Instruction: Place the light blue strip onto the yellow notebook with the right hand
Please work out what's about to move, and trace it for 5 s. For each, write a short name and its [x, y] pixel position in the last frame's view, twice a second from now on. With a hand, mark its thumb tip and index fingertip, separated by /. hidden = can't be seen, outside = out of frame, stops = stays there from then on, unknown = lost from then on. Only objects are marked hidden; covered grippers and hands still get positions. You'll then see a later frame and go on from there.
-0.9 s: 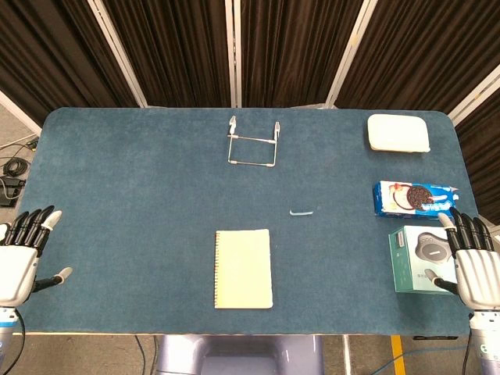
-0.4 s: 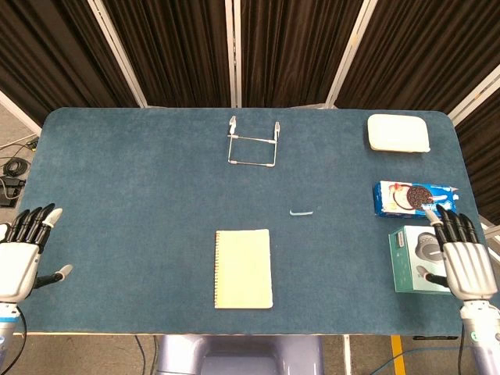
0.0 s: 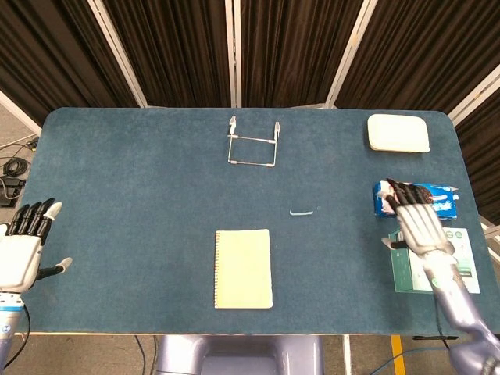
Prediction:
light blue strip: [301, 213] [301, 213] [301, 213] [301, 213] [299, 215] hidden hidden [245, 255] stops
left robot hand: [70, 259]/[61, 204] [68, 254]/[57, 199] [66, 252]/[55, 198] [65, 252]/[53, 197] [66, 252]/[54, 197] [68, 253]/[56, 198] [70, 255]/[58, 199] [71, 256]/[60, 200] [95, 248]/[96, 200] [149, 247]/[164, 222] [206, 267]/[224, 252]
right robot hand: [383, 239]/[379, 193] [330, 213]/[327, 195] [312, 214]/[309, 203] [311, 216]/[307, 209] [310, 216]/[307, 210] [289, 225]/[282, 217] [260, 239]/[249, 229] [259, 246]/[241, 232] [308, 240]/[287, 208] [383, 242]/[369, 188] [412, 246]/[417, 191]

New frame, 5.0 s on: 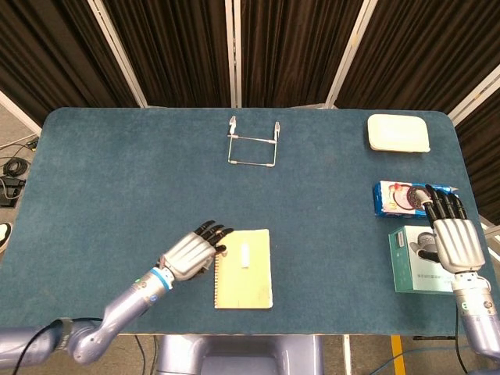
left robot hand: [206, 267]/[224, 252] [223, 277]/[242, 260] [225, 278]/[245, 262] [226, 280]/[246, 264] [228, 281]/[247, 264] [229, 282]/[248, 265] [230, 282]/[249, 266] [230, 282]/[249, 265] [228, 281]/[247, 264] [227, 280]/[246, 264] [220, 256]/[241, 233]
right robot hand: [412, 246]/[417, 191] [426, 252]/[426, 190] [427, 251]/[428, 188] [429, 251]/[430, 187] [431, 251]/[432, 187] stops

